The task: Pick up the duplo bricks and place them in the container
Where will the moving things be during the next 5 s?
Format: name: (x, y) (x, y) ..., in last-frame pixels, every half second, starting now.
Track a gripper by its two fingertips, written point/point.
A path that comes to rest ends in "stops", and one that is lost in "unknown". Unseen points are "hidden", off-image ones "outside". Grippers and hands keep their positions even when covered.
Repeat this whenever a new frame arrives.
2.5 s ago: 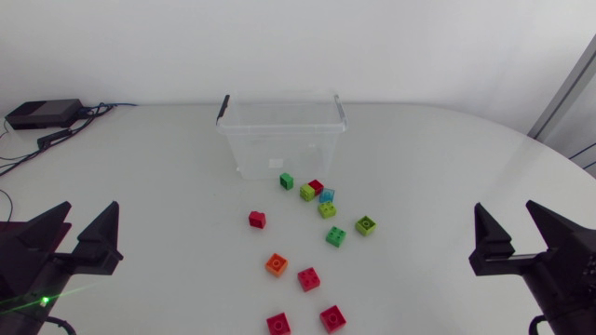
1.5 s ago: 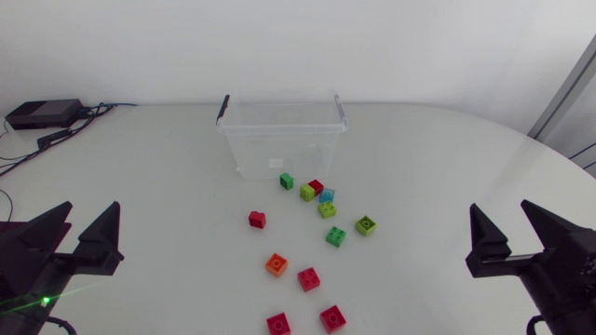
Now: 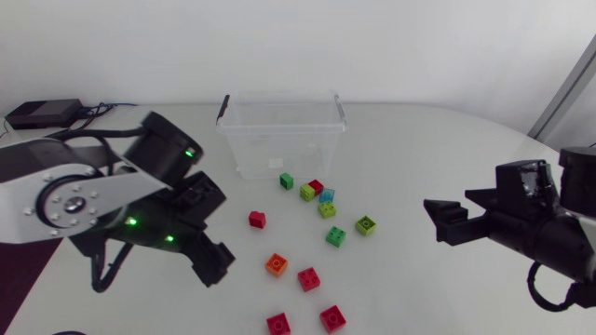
red duplo brick: (278, 325) (278, 325) (278, 325) (280, 327) (282, 327) (282, 298) (271, 218) (260, 137) (262, 103) (277, 167) (277, 167)
lime green duplo brick: (366, 226) (366, 226) (366, 226) (366, 226) (365, 225) (365, 225) (362, 210) (360, 195) (351, 152) (327, 114) (315, 101)
robot's left gripper: (205, 232)/(232, 267) (251, 284)/(266, 331) (260, 302)/outside (268, 319)/outside (268, 328)/outside (268, 302)/(274, 320) (260, 179)/(271, 190) (246, 125)/(258, 130) (254, 110)/(270, 115) (224, 94)/(261, 106) (227, 172)/(258, 195)
robot's right gripper: (419, 208)/(462, 199) (394, 238)/(430, 220) (380, 242)/(412, 222) (364, 245)/(394, 225) (358, 239)/(383, 220) (359, 236)/(377, 221) (362, 230)/(370, 222) (360, 213)/(369, 204) (347, 163)/(357, 155) (324, 124)/(334, 118) (313, 111)/(323, 106)

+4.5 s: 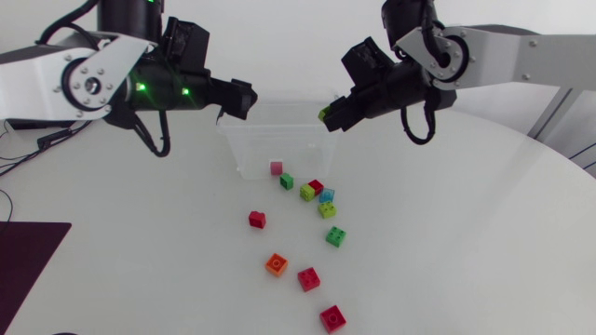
lime green duplo brick: (327, 114) (315, 101) (298, 133) (285, 159) stops
red duplo brick: (257, 220) (257, 220) hidden hidden hidden hidden (254, 141) (254, 143) (220, 191) (175, 244) (159, 260)
green duplo brick: (335, 236) (335, 236) (335, 236) (335, 236) (335, 236) (335, 236) (336, 234) (337, 228) (338, 188) (338, 126) (325, 108)
robot's left gripper: (224, 94)/(261, 106) (227, 172)/(258, 195) (239, 214)/(265, 237) (239, 215)/(266, 231) (252, 221)/(262, 227) (252, 174)/(264, 180) (245, 130)/(258, 135) (250, 120)/(263, 124) (226, 115)/(260, 125) (191, 148)/(225, 161) (145, 192)/(174, 214)
robot's right gripper: (324, 124)/(334, 118) (313, 111)/(323, 106) (309, 109)/(334, 96) (324, 153)/(355, 132) (345, 230)/(371, 201) (339, 255)/(360, 226) (329, 256)/(346, 232) (333, 247)/(340, 237) (340, 198)/(349, 188) (339, 129)/(350, 121) (319, 105)/(329, 100)

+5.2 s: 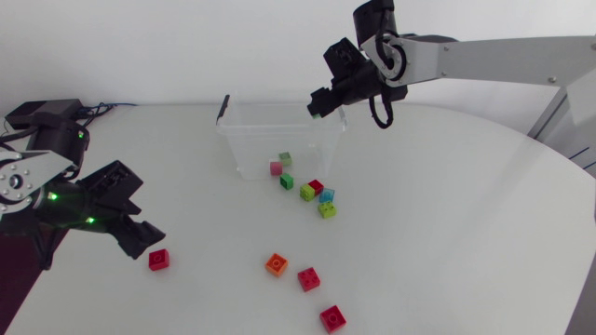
red duplo brick: (159, 260) (159, 260) (169, 238) (193, 184) (217, 131) hidden (256, 154) stops
green duplo brick: (317, 112) (304, 142) (297, 160) stops
lime green duplo brick: (327, 209) (327, 209) (327, 209) hidden hidden hidden (346, 116) (339, 132) (329, 151) (319, 170) (319, 170)
robot's left gripper: (142, 215)/(166, 242) (152, 242)/(160, 277) (168, 253)/(170, 265) (180, 220)/(183, 232) (216, 118)/(224, 127) (246, 90)/(256, 95) (254, 96)/(280, 110) (240, 137)/(266, 165) (256, 204)/(268, 244) (270, 235)/(268, 277) (276, 254)/(264, 291)
robot's right gripper: (311, 110)/(329, 100) (318, 127)/(348, 109) (326, 207)/(354, 184) (320, 230)/(346, 211) (318, 220)/(338, 207) (330, 208)/(340, 202) (344, 149)/(356, 143) (331, 112)/(343, 108) (310, 112)/(330, 104) (326, 137)/(359, 122) (339, 231)/(369, 207)

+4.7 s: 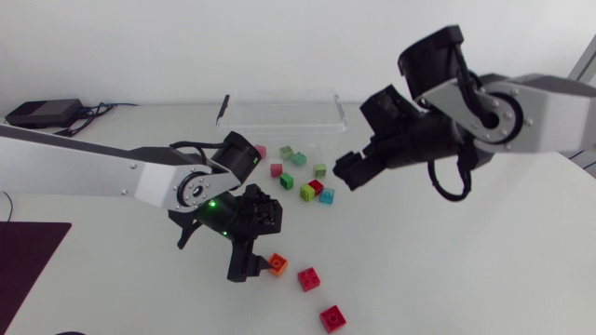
orange duplo brick: (277, 264) (277, 264) (264, 237) (251, 192) (253, 128) (259, 127) (266, 143) (272, 159) hidden hidden hidden
red duplo brick: (308, 279) (308, 279) (308, 279) (308, 279) (309, 279) (316, 238) (324, 186) (333, 134) (327, 134) (319, 148) (312, 158)
robot's left gripper: (275, 234)/(269, 274) (279, 258)/(267, 292) (271, 250)/(267, 263) (250, 188)/(251, 202) (253, 127)/(259, 139) (255, 104)/(263, 115) (263, 102)/(271, 110) (245, 89)/(269, 108) (224, 97)/(255, 124) (250, 163)/(271, 193) (284, 173)/(303, 199)
robot's right gripper: (332, 178)/(364, 158) (336, 249)/(364, 222) (314, 297)/(340, 261) (310, 299)/(336, 268) (300, 294)/(324, 269) (307, 287)/(318, 275) (329, 237)/(340, 229) (332, 140)/(344, 135) (307, 116)/(319, 112) (307, 110)/(331, 102) (347, 137)/(382, 124)

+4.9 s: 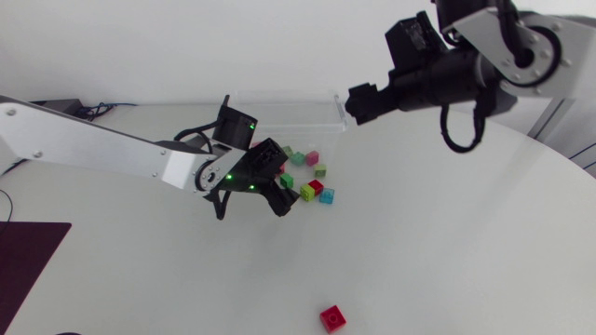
lime green duplo brick: (307, 193) hidden hidden hidden (308, 195) (307, 170) (292, 117) (278, 98) (265, 126) (254, 162) hidden
red duplo brick: (332, 319) (332, 319) (332, 319) (332, 319) (332, 319) (332, 319) (332, 319) hidden hidden (341, 188) (328, 126)
robot's left gripper: (280, 175)/(299, 203) (295, 175)/(314, 200) (298, 178)/(316, 200) (302, 183)/(315, 196) (303, 193)/(312, 202) (302, 192)/(309, 200) (284, 108)/(294, 115) (273, 87)/(284, 92) (260, 102)/(274, 108) (236, 87)/(267, 100) (245, 126)/(273, 149)
robot's right gripper: (342, 114)/(377, 102) (356, 218)/(388, 198) (355, 251)/(384, 226) (358, 271)/(384, 242) (358, 273)/(383, 243) (345, 308)/(365, 273) (322, 331)/(345, 294) outside/(347, 308) (338, 311)/(347, 299) (343, 203)/(354, 196) (322, 131)/(334, 127)

